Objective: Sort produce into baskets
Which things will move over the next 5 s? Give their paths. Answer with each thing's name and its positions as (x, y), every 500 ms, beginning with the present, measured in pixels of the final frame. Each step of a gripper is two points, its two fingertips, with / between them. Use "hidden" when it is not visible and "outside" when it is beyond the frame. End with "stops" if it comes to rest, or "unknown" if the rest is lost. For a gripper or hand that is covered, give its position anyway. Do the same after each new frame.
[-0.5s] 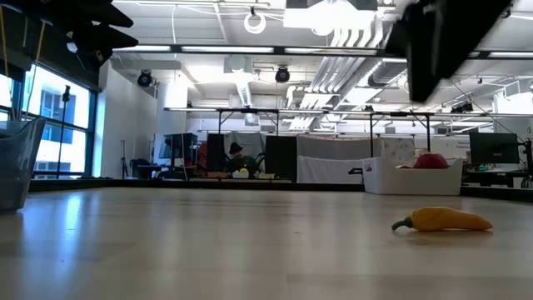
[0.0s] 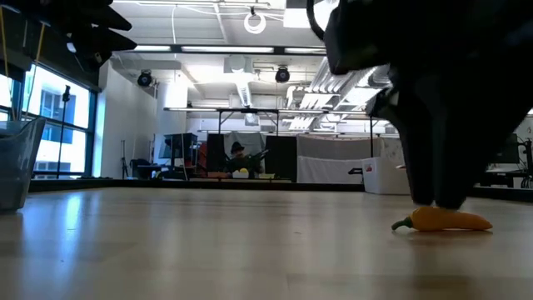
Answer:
robot's left gripper: (136, 45)/(132, 29) (133, 37)/(129, 24) (104, 17)/(102, 13) (98, 11)/(97, 11) (115, 22)/(115, 22) (126, 35)/(126, 35) (131, 45)/(131, 45) (132, 49)/(132, 49) (132, 58)/(132, 58) (131, 84)/(131, 84) (131, 98)/(131, 98)
robot's right gripper: (442, 203)/(422, 200) (393, 217)/(392, 217) (135, 20)/(135, 21) outside outside (11, 55)/(30, 68) (107, 80)/(107, 80) (112, 108)/(112, 108) (240, 87)/(240, 87) (344, 81)/(344, 81) (395, 92)/(395, 92)

